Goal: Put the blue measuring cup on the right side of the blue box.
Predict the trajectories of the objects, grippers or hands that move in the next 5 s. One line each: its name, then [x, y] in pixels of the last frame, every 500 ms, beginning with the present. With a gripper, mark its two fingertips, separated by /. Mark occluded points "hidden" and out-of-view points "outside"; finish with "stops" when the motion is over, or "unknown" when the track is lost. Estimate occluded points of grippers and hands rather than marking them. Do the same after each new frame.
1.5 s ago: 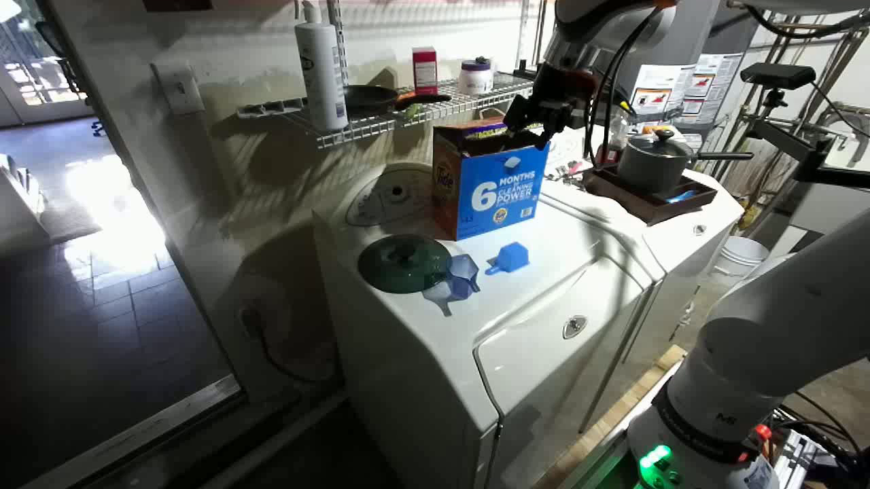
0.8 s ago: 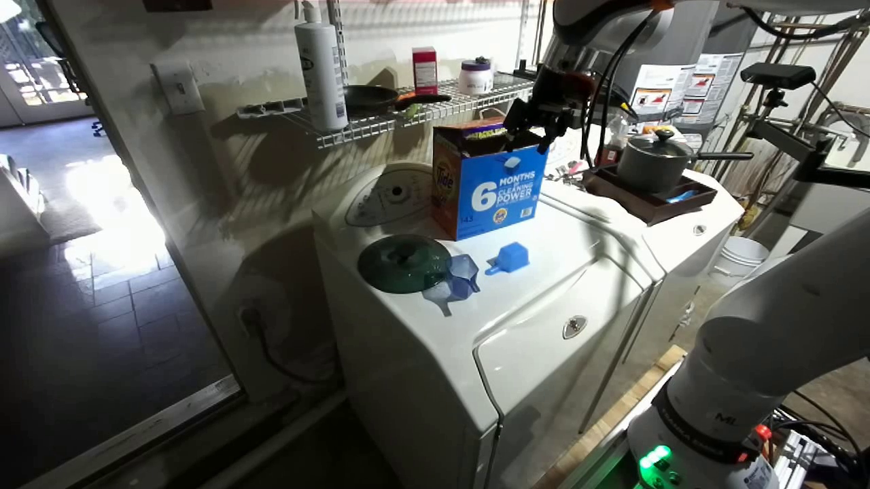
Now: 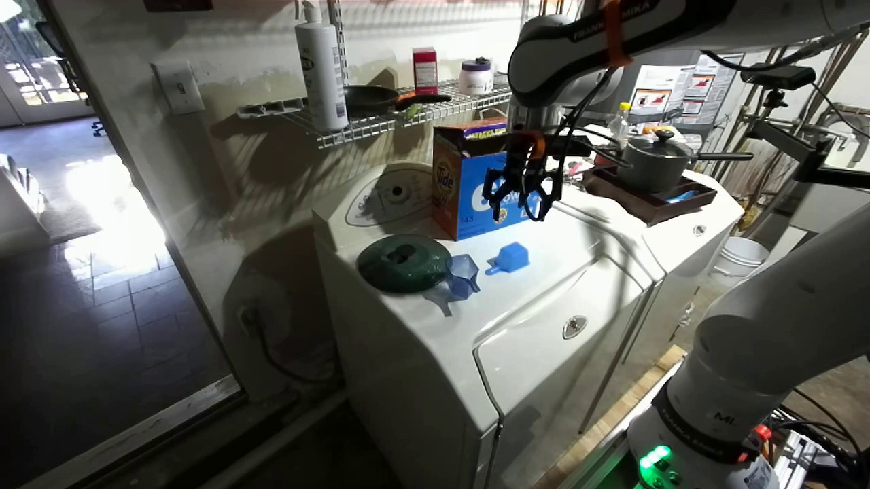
gripper: [540, 218]/[499, 217] [540, 217]/[499, 216] [540, 217]/[499, 216] [540, 217]/[499, 217] [542, 226]/[501, 222] [555, 240]/[517, 231] [559, 243]/[522, 233] [549, 246]/[514, 234] [542, 255]/[511, 242] [534, 250]/[505, 235] [528, 253]/[505, 241]

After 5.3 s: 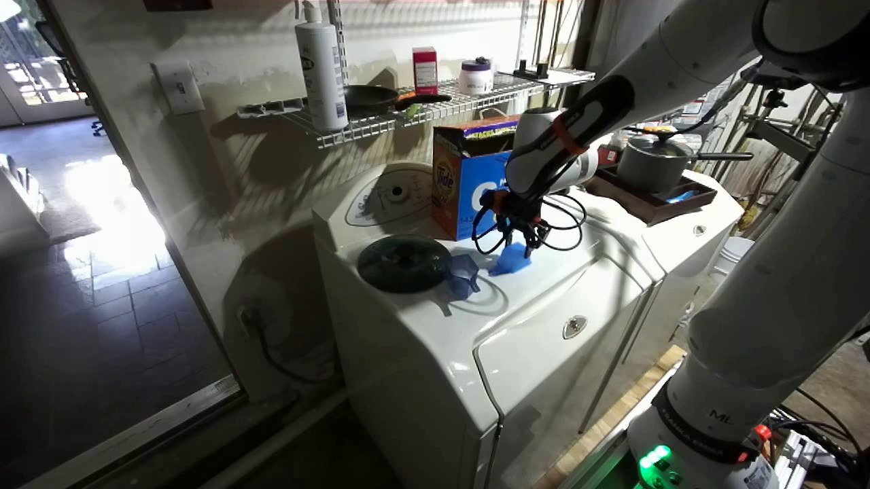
light blue measuring cup: [513, 258] [518, 258] [525, 255] [538, 251] [551, 246] [565, 240] [583, 233] [592, 215] [597, 197] [601, 182] [601, 170]
gripper: [526, 253]/[509, 245] [531, 253]/[516, 245] [538, 250]/[524, 243] [552, 247]/[539, 239] [575, 240]/[564, 231] [576, 239]/[564, 230] [596, 235]/[585, 225] [604, 217]/[596, 206] [609, 199]/[602, 188] [614, 191]/[607, 181] [611, 175]/[606, 164]

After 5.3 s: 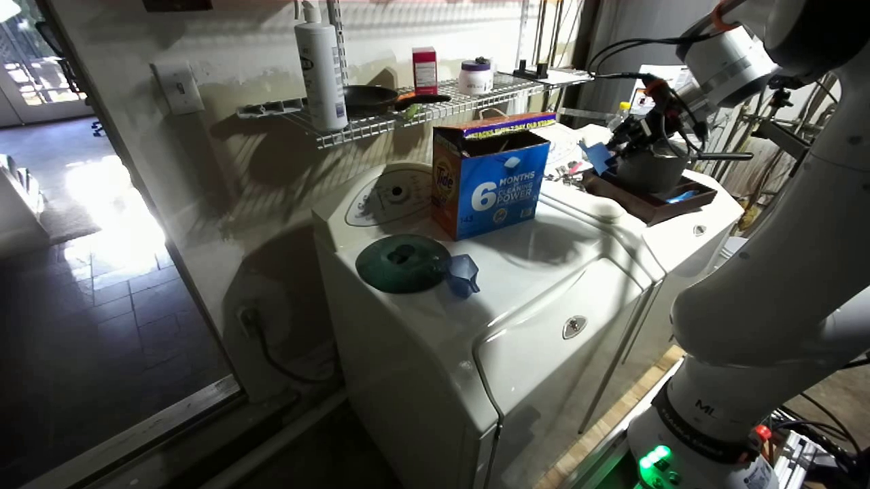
light blue measuring cup: [598, 158] [586, 147] [577, 144] [569, 144] [567, 149] [569, 147] [569, 140] [563, 139] [557, 141] stops
gripper: [607, 164]/[603, 152] [595, 155]/[591, 144] [586, 151]/[582, 141] [579, 150]/[575, 142] [577, 156]/[574, 148] [579, 154]/[576, 146] [579, 145]/[575, 137] [572, 144]/[567, 137] [565, 146]/[560, 139] stops

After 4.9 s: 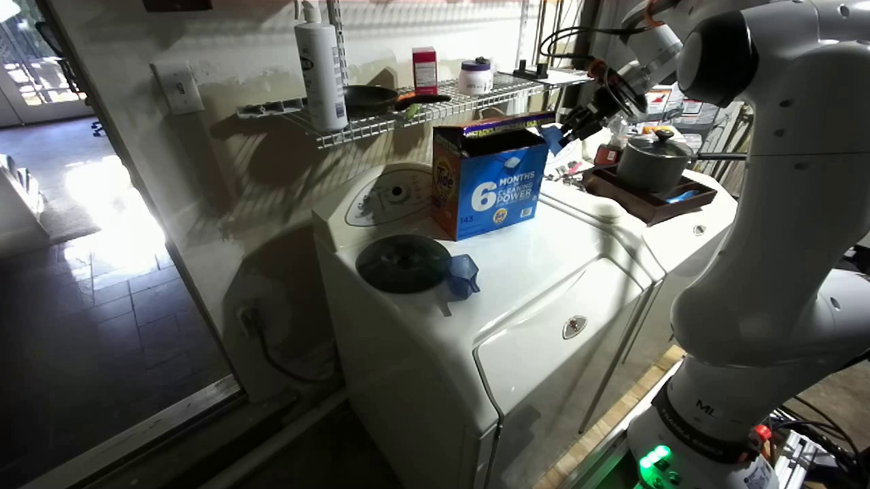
gripper: [561, 144]/[556, 138] [560, 145]/[555, 139] [557, 149]/[552, 143] [554, 152]/[549, 146] [553, 153]/[548, 146] [552, 155]/[547, 149] [551, 157]/[546, 150] [549, 158]/[543, 152] [543, 164]/[533, 153] stops

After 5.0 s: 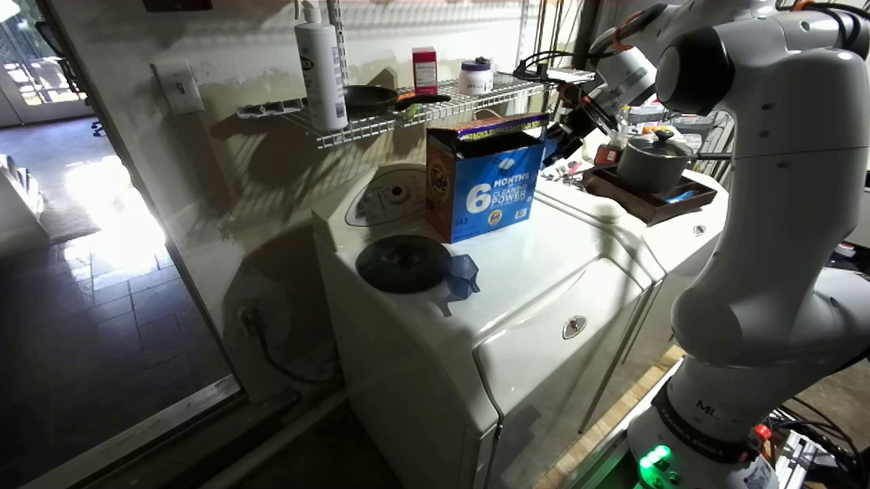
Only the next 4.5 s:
gripper: [545, 164]/[534, 153] [546, 163]/[536, 152] [548, 163]/[538, 152] [559, 160]/[549, 148] [581, 152]/[571, 140] [608, 143]/[598, 130] [627, 139]/[616, 127] [643, 134]/[633, 122] [656, 131]/[646, 118] [655, 132]/[645, 120]

